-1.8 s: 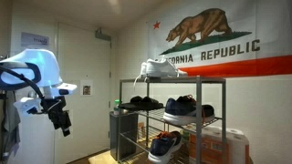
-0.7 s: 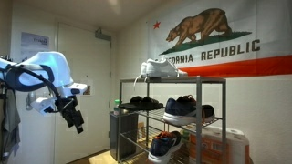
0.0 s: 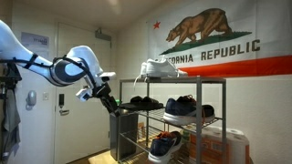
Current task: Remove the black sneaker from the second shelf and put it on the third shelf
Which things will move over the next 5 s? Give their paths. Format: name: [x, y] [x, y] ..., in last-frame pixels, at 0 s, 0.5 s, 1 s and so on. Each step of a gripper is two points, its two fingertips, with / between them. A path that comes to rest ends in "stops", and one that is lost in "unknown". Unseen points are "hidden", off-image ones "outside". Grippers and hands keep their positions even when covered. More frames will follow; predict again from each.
gripper: [118, 116]/[111, 113] [137, 103]/[133, 101] [152, 93]/[150, 91] [161, 88]/[161, 87] [161, 89]/[162, 88] [162, 90]/[165, 87] [163, 97]/[167, 92] [163, 104]/[168, 98] [165, 102]/[171, 95] [165, 102]/[172, 95] [169, 108]/[175, 100]

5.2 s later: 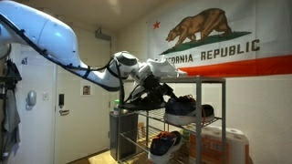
black sneaker with orange laces: [188, 111] [187, 111] [186, 110] [185, 109] [180, 98] [163, 98] [150, 119] [136, 139] [144, 148] [150, 154] [158, 155]
gripper: [170, 109]/[177, 101] [174, 107]/[178, 102] [178, 104]/[179, 102] [176, 102]/[177, 101] [169, 84]/[171, 83] [154, 80]/[158, 80] [137, 90]/[143, 91] [127, 113]/[133, 113] [133, 126]/[137, 126] [139, 138]/[142, 137] [148, 137]/[151, 136]

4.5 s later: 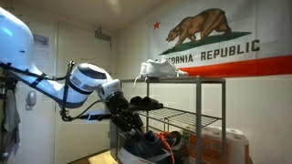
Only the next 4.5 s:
black sneaker with orange laces: [150, 154] [158, 155] [167, 156] [173, 156] [181, 153] [183, 153] stops
gripper: [140, 139]/[143, 138] [149, 137]/[151, 135] [156, 143]/[158, 141] [162, 152]/[164, 149] [169, 150]/[171, 147] [171, 149]/[174, 141] [167, 149]/[173, 137] [161, 130]/[168, 123] [150, 118]/[157, 116] [141, 97]/[147, 98]

